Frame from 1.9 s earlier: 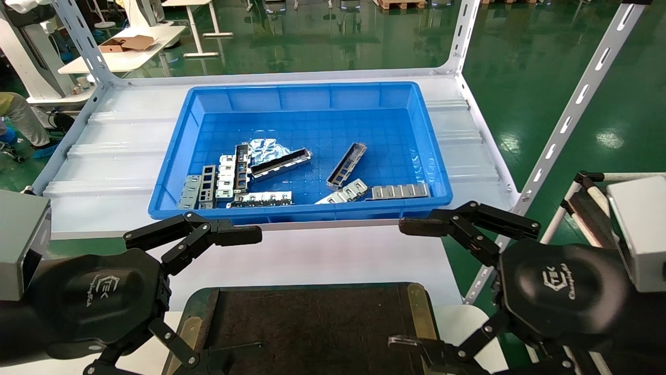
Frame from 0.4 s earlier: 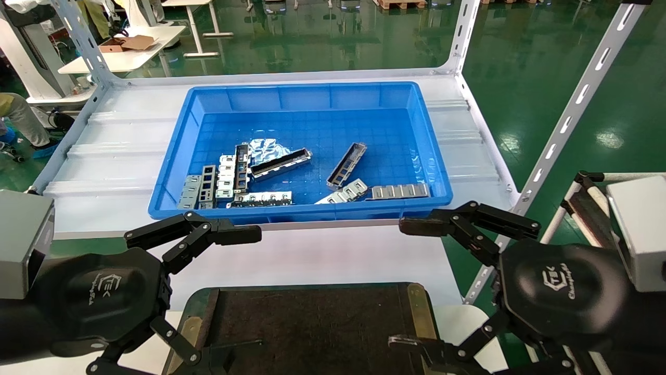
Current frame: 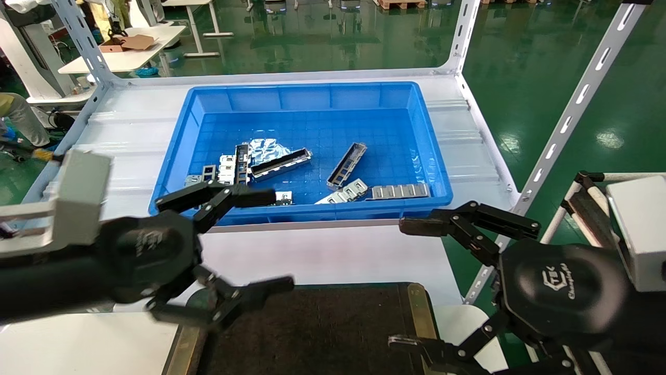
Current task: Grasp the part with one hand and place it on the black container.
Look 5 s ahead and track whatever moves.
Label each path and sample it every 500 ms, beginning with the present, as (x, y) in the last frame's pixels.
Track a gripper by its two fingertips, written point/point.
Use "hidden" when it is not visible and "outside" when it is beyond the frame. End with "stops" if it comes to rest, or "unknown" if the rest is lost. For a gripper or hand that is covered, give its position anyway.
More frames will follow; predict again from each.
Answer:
long metal connector housing: (347, 166) (347, 166) (347, 166) (347, 166) (347, 166) (347, 166) (348, 166) (349, 161) (357, 159) (367, 159) (373, 181)
robot's left gripper: (265, 269)/(255, 198) (322, 193)/(299, 151) (356, 166)/(329, 138) (358, 167)/(330, 144) (354, 177)/(326, 155) (352, 180)/(326, 162) (350, 176)/(332, 164) (346, 164)/(337, 159) (350, 135)/(342, 130) (353, 127)/(346, 120) (352, 175)/(346, 166)
robot's right gripper: (404, 327)/(409, 237) (404, 327)/(409, 237) (404, 327)/(409, 237) (404, 327)/(409, 237) (404, 327)/(409, 237) (401, 322)/(406, 240) (392, 305)/(396, 252) (388, 285)/(390, 267) (388, 278)/(389, 274) stops

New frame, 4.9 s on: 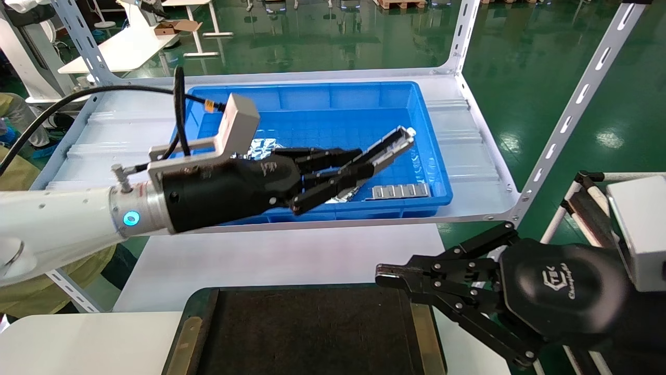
long metal connector housing: (375, 159) (365, 267) (355, 328) (347, 331) (340, 320) (335, 315) (334, 316) (334, 320) (334, 322) stops
robot's left gripper: (351, 161)/(346, 152) (353, 261)/(348, 250) (340, 339)/(334, 329) (337, 335)/(329, 331) (335, 323)/(328, 322) (332, 317)/(324, 317) (331, 319)/(323, 320) (330, 326)/(323, 328) (332, 326)/(323, 328) (335, 314)/(317, 317) (342, 321)/(315, 312)
robot's right gripper: (388, 278)/(389, 274) (388, 278)/(389, 274) (388, 278)/(389, 274) (388, 278)/(389, 274) (388, 278)/(389, 274) (388, 278)/(389, 274) (388, 278)/(389, 274) (388, 278)/(389, 274) (388, 281)/(389, 271) (390, 295)/(393, 259) (397, 315)/(402, 244)

